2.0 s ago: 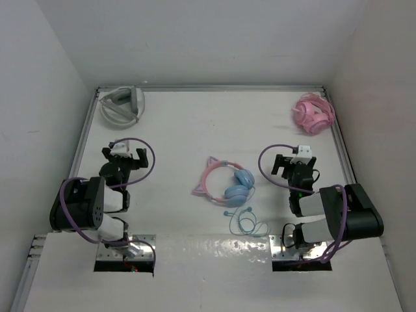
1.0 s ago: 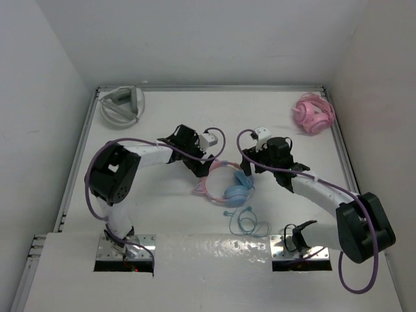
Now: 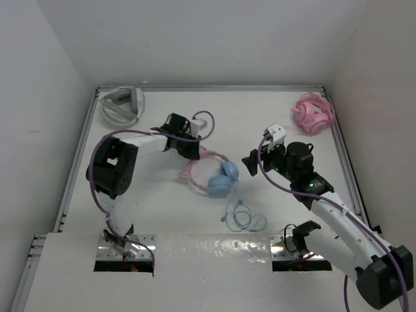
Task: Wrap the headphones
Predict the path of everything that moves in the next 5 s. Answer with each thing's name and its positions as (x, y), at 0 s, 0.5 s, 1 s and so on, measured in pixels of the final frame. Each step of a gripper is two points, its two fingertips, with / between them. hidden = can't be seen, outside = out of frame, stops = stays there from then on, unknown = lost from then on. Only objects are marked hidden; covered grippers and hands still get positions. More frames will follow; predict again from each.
pink and blue cat-ear headphones: (213, 177) (200, 132) (197, 131) (196, 131) (194, 138) (197, 139) (206, 154) (215, 165) (218, 173) (217, 171) (215, 142)
robot's left gripper: (197, 157)/(199, 158) (176, 111)/(178, 112) (174, 118)/(175, 118) (172, 118)/(174, 118) (172, 124)/(174, 124) (173, 123)/(175, 124) (191, 131)/(193, 132) (200, 141)/(202, 143) (206, 149)/(207, 151) (204, 148)/(205, 150) (199, 119)/(200, 121)
robot's right gripper: (242, 159)/(260, 147) (226, 176)/(237, 163) (216, 171)/(228, 159) (222, 168)/(222, 168) (237, 154)/(238, 154) (278, 149)/(278, 149) (236, 132)/(236, 132) (227, 116)/(228, 115) (227, 118)/(230, 115) (227, 126)/(229, 124) (228, 148)/(240, 139)

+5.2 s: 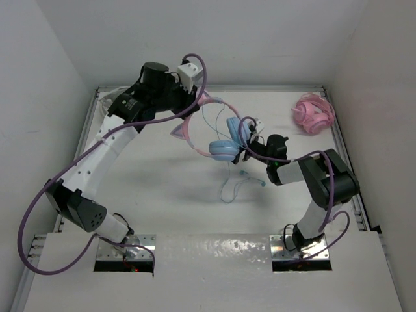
pink and blue cat-ear headphones: (214, 132) (211, 128) (214, 131) (216, 135) (214, 149) (213, 145) (207, 135) (203, 123) (195, 115) (182, 102) (173, 98)
robot's left gripper: (197, 106)/(199, 107) (192, 100)/(194, 102) (195, 107)/(197, 108) (200, 111)/(202, 112) (200, 126)/(202, 128) (199, 123)/(200, 125) (192, 117)/(194, 118) (181, 108)/(183, 108) (174, 101)/(176, 102) (163, 97)/(164, 96) (150, 102)/(152, 101)
robot's right gripper: (222, 151)/(233, 142) (214, 139)/(216, 137) (244, 139)/(244, 139) (238, 134)/(239, 134) (240, 108)/(241, 107) (247, 125)/(247, 125) (252, 132)/(252, 132) (244, 141)/(245, 141) (237, 145)/(237, 145) (230, 149)/(231, 149) (195, 170)/(195, 169)

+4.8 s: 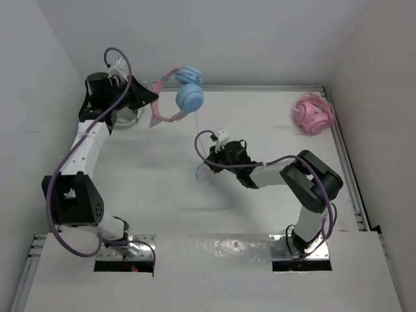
pink and blue cat-ear headphones: (179, 95) (166, 103) (180, 122) (195, 147) (202, 147) (203, 137) (207, 138) (212, 147) (210, 153) (206, 154) (205, 138)
robot's left gripper: (156, 96)/(157, 95) (141, 109)/(143, 108) (151, 113)/(154, 113) (175, 126)/(177, 128) (188, 129)/(189, 131) (177, 113)/(179, 115) (188, 118)/(189, 120) (198, 127)/(199, 129) (195, 138)/(197, 140) (193, 131)/(194, 133) (190, 114)/(191, 115)
robot's right gripper: (205, 160)/(206, 160) (184, 174)/(184, 173) (181, 167)/(182, 166) (212, 143)/(212, 142) (228, 130)/(229, 130) (236, 127)/(236, 127) (240, 114)/(240, 114) (228, 114)/(228, 114) (231, 122)/(238, 114) (230, 140)/(240, 129) (238, 156)/(248, 144)

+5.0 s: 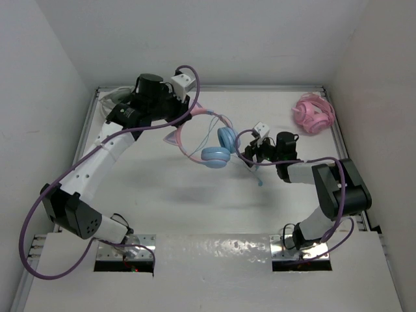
pink and blue cat-ear headphones: (205, 138) (205, 135) (204, 132) (204, 134) (204, 135) (204, 133) (201, 124) (194, 111) (186, 100) (183, 115) (181, 136)
robot's left gripper: (189, 115)/(191, 116) (190, 110)/(192, 112) (187, 107)/(189, 109) (189, 108)/(191, 110) (187, 108)/(189, 110) (189, 109)/(191, 111) (188, 103)/(190, 104) (178, 92)/(180, 93) (164, 86)/(165, 86) (155, 103)/(157, 102) (162, 122)/(164, 123)
robot's right gripper: (238, 155)/(249, 143) (230, 158)/(238, 144) (231, 154)/(240, 142) (242, 154)/(252, 139) (235, 165)/(242, 151) (237, 155)/(237, 155) (230, 155)/(230, 154) (217, 159)/(218, 158) (188, 171)/(188, 170) (167, 178)/(168, 177) (173, 168)/(173, 168)

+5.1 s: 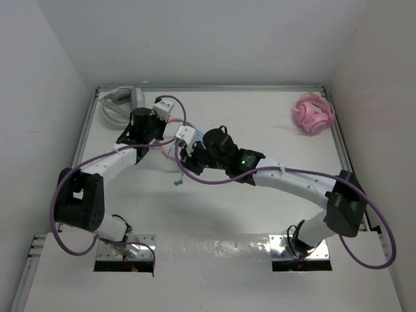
pink and blue cat-ear headphones: (180, 138) (190, 147) (191, 151) (188, 160) (190, 160) (192, 153) (193, 152) (193, 149) (193, 141) (198, 126) (200, 115)
robot's left gripper: (162, 123)/(164, 124) (171, 125)/(173, 126) (176, 127)/(178, 128) (174, 136)/(176, 138) (180, 136)/(181, 138) (181, 129)/(182, 131) (181, 128)/(183, 130) (180, 129)/(181, 131) (171, 109)/(190, 120) (149, 96)/(171, 103) (149, 99)/(171, 106)
robot's right gripper: (178, 163)/(178, 163) (205, 143)/(206, 142) (211, 122)/(212, 121) (216, 102)/(216, 101) (216, 125)/(224, 114) (205, 149)/(219, 134) (202, 154)/(215, 141) (206, 152)/(212, 148) (204, 137)/(212, 133) (208, 124)/(216, 121) (211, 114)/(219, 112)

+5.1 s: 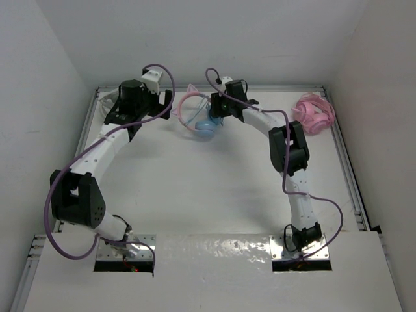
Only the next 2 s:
pink and blue cat-ear headphones: (200, 114) (214, 106) stops
robot's left gripper: (149, 99)/(171, 106) (149, 102)/(170, 109) (149, 102)/(170, 109) (149, 102)/(170, 109) (138, 109)/(160, 116)
robot's right gripper: (211, 113)/(220, 111) (227, 109)/(235, 110) (227, 105)/(239, 107) (222, 98)/(241, 99) (249, 100)/(267, 102)

